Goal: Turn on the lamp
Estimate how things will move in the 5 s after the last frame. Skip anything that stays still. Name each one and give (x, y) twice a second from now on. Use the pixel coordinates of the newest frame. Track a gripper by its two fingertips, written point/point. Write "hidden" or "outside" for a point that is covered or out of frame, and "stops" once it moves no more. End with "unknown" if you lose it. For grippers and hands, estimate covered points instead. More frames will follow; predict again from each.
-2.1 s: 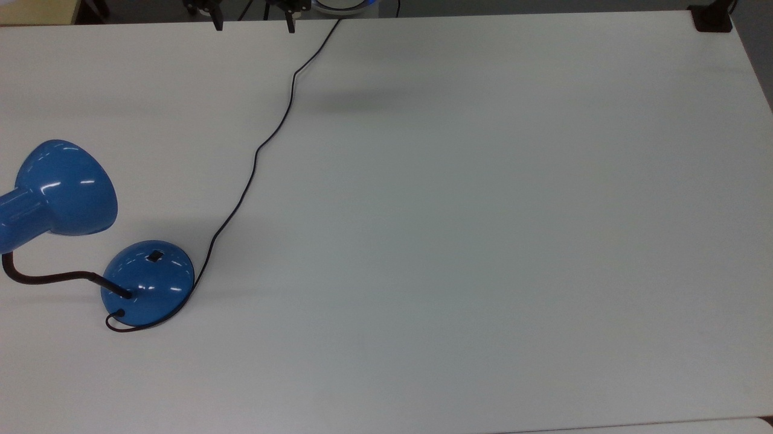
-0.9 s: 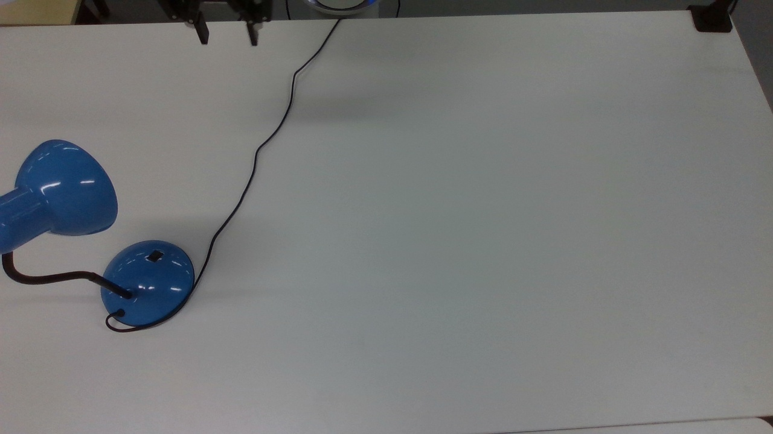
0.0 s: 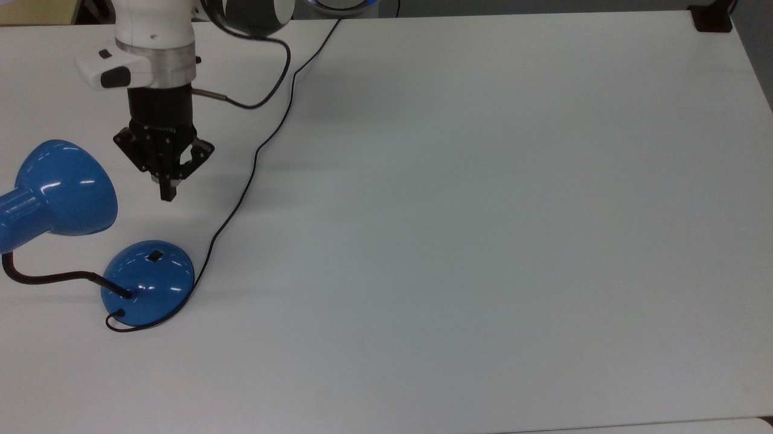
blue desk lamp: (93, 235) (93, 235) (93, 235) (93, 235) (93, 235) (93, 235) (92, 241) (91, 252) stops
gripper: (169, 196)/(170, 196) (152, 234)/(153, 234) (142, 247)/(143, 247) (140, 250)/(141, 250) (145, 252)/(146, 252) (150, 254)/(150, 254) (147, 260)/(147, 260) (143, 269)/(143, 270) (142, 271)/(142, 271) (143, 277)/(143, 277) (139, 279)/(140, 279)

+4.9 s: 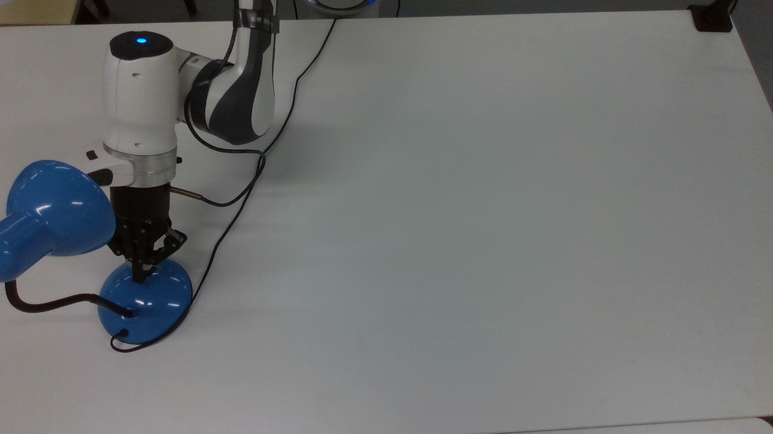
gripper: (141, 279)/(141, 279) (134, 274)/(134, 274) (143, 273)/(143, 273) (145, 273)/(145, 273) (146, 274)/(147, 274) (146, 276)/(147, 276) (140, 275)/(140, 275) (153, 236)/(154, 237) (238, 113)/(241, 113) (236, 62)/(269, 66) (213, 40)/(278, 49)

